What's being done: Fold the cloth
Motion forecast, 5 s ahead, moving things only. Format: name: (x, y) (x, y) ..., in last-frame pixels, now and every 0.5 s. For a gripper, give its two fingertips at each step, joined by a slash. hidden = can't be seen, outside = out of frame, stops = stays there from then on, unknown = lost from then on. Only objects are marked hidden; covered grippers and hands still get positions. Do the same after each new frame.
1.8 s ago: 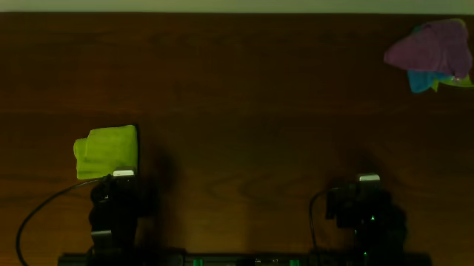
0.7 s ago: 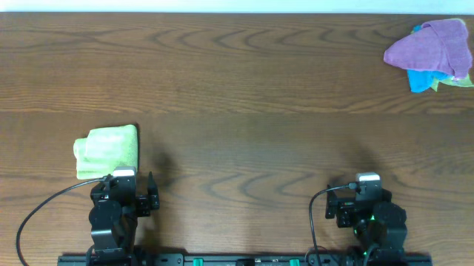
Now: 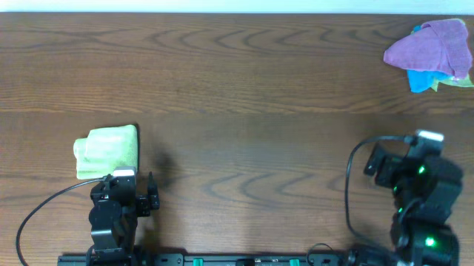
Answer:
robot's right gripper: (377, 143)/(422, 153) (404, 99)/(448, 113) (424, 69)/(462, 86) (434, 34)/(469, 51) (443, 21)/outside (445, 40)/outside (449, 48)/outside (444, 56)/(469, 74) (449, 69)/(461, 77) (453, 63)/(453, 63) (441, 45)/(441, 45)

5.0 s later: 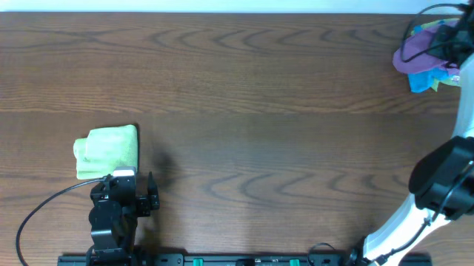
purple cloth: (429, 50) (407, 57) (359, 86) (303, 113) (264, 129) (251, 135) (242, 139) (238, 141) stops
robot's left gripper: (112, 175)/(150, 174) (112, 175)/(150, 174) (112, 175)/(150, 174) (112, 176)/(150, 174) (112, 176)/(150, 174) (112, 176)/(150, 174) (112, 175)/(150, 174) (126, 166)/(163, 169) (148, 159)/(180, 157) (178, 155)/(197, 137) (175, 171)/(195, 150)
robot's right gripper: (441, 45)/(441, 45) (383, 62)/(383, 62) (319, 74)/(319, 74) (264, 105)/(264, 105) (231, 117)/(231, 117) (190, 150)/(206, 133) (189, 136)/(213, 117) (220, 115)/(240, 104) (232, 119)/(250, 104) (243, 119)/(257, 103) (239, 129)/(251, 114)

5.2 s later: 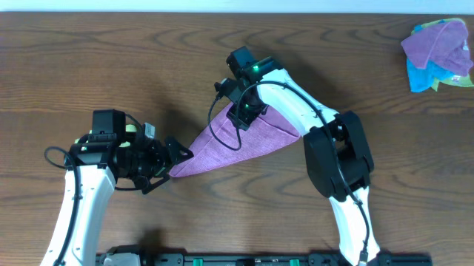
purple cloth: (238, 141) (238, 141) (238, 142) (237, 144) (233, 146) (237, 152) (244, 157) (251, 160) (261, 164) (268, 167) (269, 168)
robot's left gripper: (169, 176)/(192, 156) (166, 177)/(190, 157) (163, 182)/(187, 162) (158, 180)/(184, 160) (156, 179)/(182, 159) (156, 177)/(183, 158) (161, 178)/(186, 159) stops
robot's right gripper: (236, 126)/(248, 112) (239, 121)/(243, 116) (245, 128)/(245, 128) (245, 143)/(245, 143) (244, 155)/(244, 155) (266, 180)/(266, 180) (275, 204)/(275, 204) (287, 208)/(287, 208) (303, 209)/(303, 209) (305, 210)/(317, 206) (294, 206)/(318, 203)

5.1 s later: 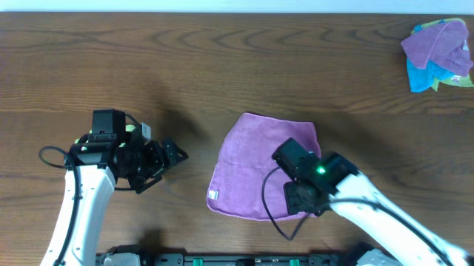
purple cloth: (269, 168) (269, 168) (269, 168) (269, 168) (275, 159) (282, 149) (288, 141) stops
robot's left gripper: (162, 175)/(187, 156) (174, 165)/(199, 148) (181, 164)/(206, 149) (182, 165)/(207, 150) (183, 165)/(207, 150) (183, 164)/(207, 149) (183, 164)/(207, 149) (179, 164)/(204, 148) (183, 164)/(206, 144) (190, 184)/(209, 161) (202, 186)/(212, 160)
robot's right gripper: (292, 201)/(314, 198) (293, 160)/(313, 160) (307, 138)/(328, 138) (305, 134)/(322, 133) (311, 127)/(311, 127) (323, 94)/(323, 94) (313, 87)/(335, 86) (317, 87)/(354, 85) (341, 113)/(383, 115) (353, 166)/(393, 178) (337, 159)/(369, 175)

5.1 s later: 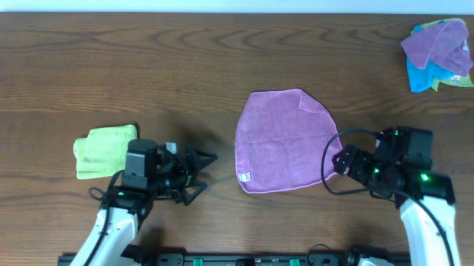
purple cloth: (287, 143) (287, 143) (287, 143) (287, 143) (287, 143) (287, 143) (287, 143) (287, 143) (287, 142) (286, 145) (283, 155)
robot's left gripper: (208, 182)/(218, 157) (227, 185)/(239, 160) (238, 189)/(250, 164) (241, 192)/(255, 168) (244, 192)/(258, 168) (250, 186)/(263, 163) (251, 184)/(258, 173) (251, 184)/(257, 175) (253, 180)/(253, 179) (250, 181)/(250, 181) (248, 193)/(248, 193)
robot's right gripper: (334, 157)/(364, 174) (331, 155)/(359, 172) (326, 163)/(352, 182) (328, 156)/(352, 174) (326, 153)/(348, 171) (327, 151)/(348, 168) (328, 148)/(345, 163) (324, 162)/(338, 176) (333, 177)/(333, 177) (334, 182)/(334, 182) (330, 190)/(330, 190)

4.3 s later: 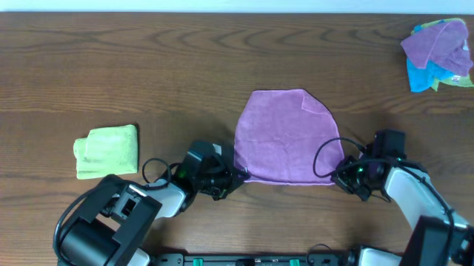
purple cloth: (287, 141) (284, 151) (281, 161) (278, 161) (277, 159) (280, 148) (281, 142) (283, 136) (285, 131) (285, 128) (285, 125)
robot's left gripper: (248, 177)/(249, 176) (250, 190)/(250, 190) (242, 202)/(243, 201) (223, 193)/(223, 192) (230, 190)/(230, 190) (240, 158)/(240, 158) (241, 134)/(241, 134) (243, 116)/(243, 116) (242, 107)/(243, 106) (240, 107)/(241, 107) (227, 107)/(246, 104)
robot's right gripper: (333, 179)/(333, 179) (332, 186)/(332, 186) (331, 196)/(331, 196) (328, 189)/(328, 189) (321, 178)/(321, 178) (324, 158)/(324, 158) (324, 141)/(324, 141) (328, 121)/(328, 121) (327, 114)/(327, 114) (329, 115)/(329, 115) (318, 108)/(341, 118)

